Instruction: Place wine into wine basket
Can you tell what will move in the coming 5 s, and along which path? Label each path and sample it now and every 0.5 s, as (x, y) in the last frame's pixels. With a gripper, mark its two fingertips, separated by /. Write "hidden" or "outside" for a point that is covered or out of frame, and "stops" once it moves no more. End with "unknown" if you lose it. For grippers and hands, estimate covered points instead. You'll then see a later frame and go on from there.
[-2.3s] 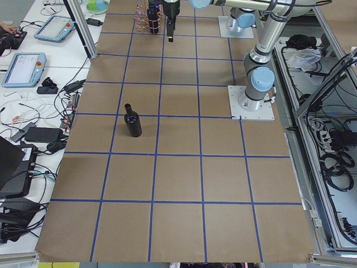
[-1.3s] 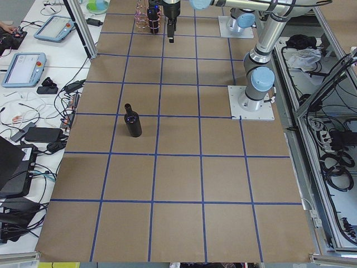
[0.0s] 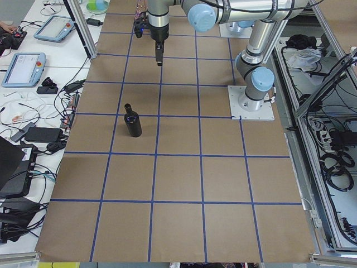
dark wine bottle: (133, 122) (133, 122) (133, 122) (133, 122) (133, 122) (133, 122) (133, 121) (133, 121) (135, 106) (138, 85) (147, 68)
robot's left gripper: (159, 68)/(160, 54) (141, 90)/(141, 75) (131, 108)/(132, 92) (128, 116)/(128, 100) (127, 117)/(128, 103) (128, 117)/(128, 105) (128, 116)/(129, 107) (129, 115)/(129, 109) (129, 105)/(129, 100) (134, 76)/(133, 71) (145, 58)/(145, 53)

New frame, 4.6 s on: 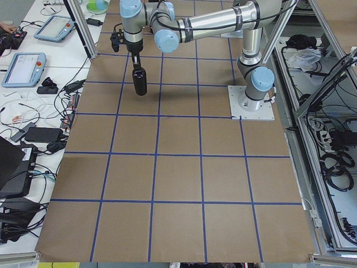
dark wine bottle: (139, 79) (150, 64) (159, 58) (167, 56) (171, 57) (173, 57) stops
robot's left gripper: (137, 71)/(137, 66) (149, 54)/(148, 50) (160, 48)/(159, 44) (166, 47)/(165, 44) (170, 48)/(169, 44) (171, 48)/(171, 44) (172, 49)/(171, 45) (175, 48)/(174, 38) (163, 41)/(162, 29) (156, 53)/(154, 41) (160, 59)/(158, 48)
robot's right gripper: outside outside outside outside outside outside outside outside outside outside (165, 4)/outside

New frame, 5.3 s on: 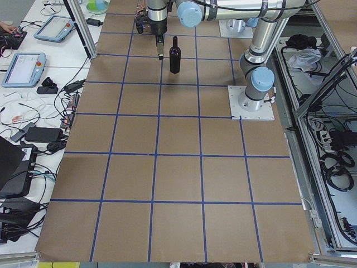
robot's right gripper: (165, 20)/(169, 12) (165, 34)/(170, 25) (169, 42)/(174, 34) (171, 44)/(175, 37) (172, 44)/(174, 41) (171, 38)/(171, 38) (168, 13)/(168, 12) (169, 8)/(169, 7) (166, 33)/(170, 28) (168, 41)/(172, 35) (170, 45)/(174, 39)

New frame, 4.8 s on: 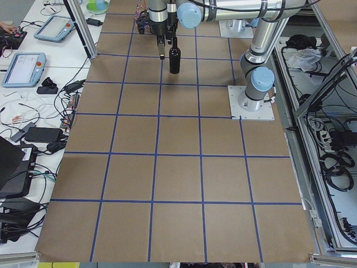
dark wine bottle: (175, 58) (175, 58) (175, 58) (176, 58) (176, 59) (175, 59) (175, 59) (175, 59) (175, 46) (175, 26) hidden
robot's left gripper: (163, 59)/(161, 48) (163, 60)/(162, 49) (163, 60)/(162, 49) (163, 60)/(162, 49) (163, 60)/(162, 49) (163, 60)/(162, 49) (163, 60)/(162, 49) (163, 60)/(162, 49) (163, 60)/(162, 49) (163, 57)/(162, 45) (163, 52)/(162, 39)
robot's right gripper: (170, 44)/(173, 38) (171, 45)/(174, 40) (172, 45)/(173, 42) (172, 44)/(173, 42) (172, 45)/(173, 42) (172, 47)/(175, 39) (173, 47)/(176, 41) (174, 47)/(175, 44) (172, 38)/(174, 35) (172, 13)/(173, 10) outside

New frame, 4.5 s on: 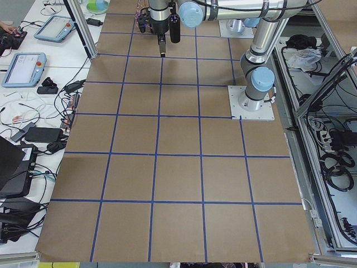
robot's left gripper: (163, 57)/(162, 45) (163, 52)/(162, 39) (164, 50)/(164, 38) (164, 50)/(164, 38) (164, 50)/(164, 38) (164, 50)/(164, 39) (164, 50)/(164, 39) (164, 47)/(165, 36) (166, 44)/(166, 33) stops
robot's right gripper: (172, 12)/(173, 9) outside outside outside outside outside outside outside outside outside outside

